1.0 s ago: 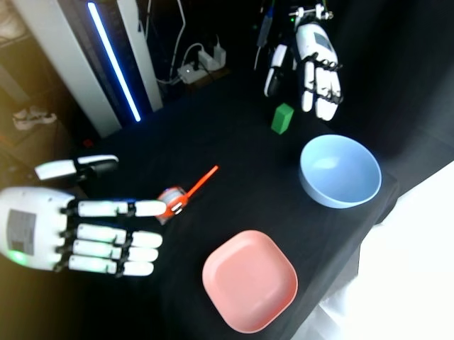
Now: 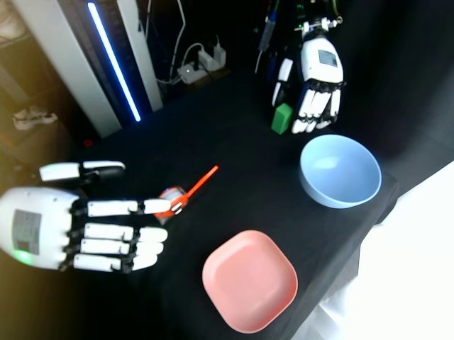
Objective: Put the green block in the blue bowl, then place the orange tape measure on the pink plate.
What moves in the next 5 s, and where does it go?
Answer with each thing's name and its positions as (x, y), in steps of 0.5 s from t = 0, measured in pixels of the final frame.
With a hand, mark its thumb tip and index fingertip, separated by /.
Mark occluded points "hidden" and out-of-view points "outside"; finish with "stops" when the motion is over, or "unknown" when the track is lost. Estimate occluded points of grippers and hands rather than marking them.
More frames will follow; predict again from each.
green block: (282, 118) (282, 118) (283, 118) (318, 106) (336, 136) (333, 169) (332, 177) stops
orange tape measure: (173, 203) (173, 203) (173, 203) (173, 203) (173, 203) (173, 203) (173, 203) (173, 203) (173, 202) (174, 202) (172, 193)
left robot hand: (124, 168)/(170, 205) (126, 169)/(172, 204) (127, 172)/(172, 204) (129, 173)/(174, 205) (133, 176)/(179, 205) (135, 174)/(183, 206) (140, 167)/(192, 196) (148, 164)/(203, 185) (154, 181)/(200, 192) (160, 198)/(198, 198) (152, 186)/(199, 189)
right robot hand: (275, 106)/(294, 132) (271, 108)/(292, 136) (275, 109)/(286, 130) (306, 100)/(325, 111) (325, 130)/(345, 144) (308, 145)/(349, 174) (279, 115)/(327, 140) (256, 82)/(292, 95) (253, 85)/(292, 102) (251, 88)/(292, 109) (255, 89)/(294, 109)

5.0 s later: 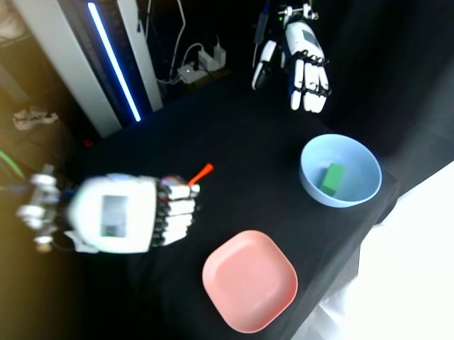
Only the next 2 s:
orange tape measure: (172, 193) (243, 237) (251, 262) stops
left robot hand: (152, 186)/(199, 189) (219, 227)/(277, 241) (238, 244)/(311, 285) (236, 169)/(350, 210) (122, 108)/(144, 173)
right robot hand: (255, 89)/(294, 109) (248, 81)/(292, 106) (247, 85)/(288, 109) (250, 79)/(292, 97) (244, 34)/(303, 42)

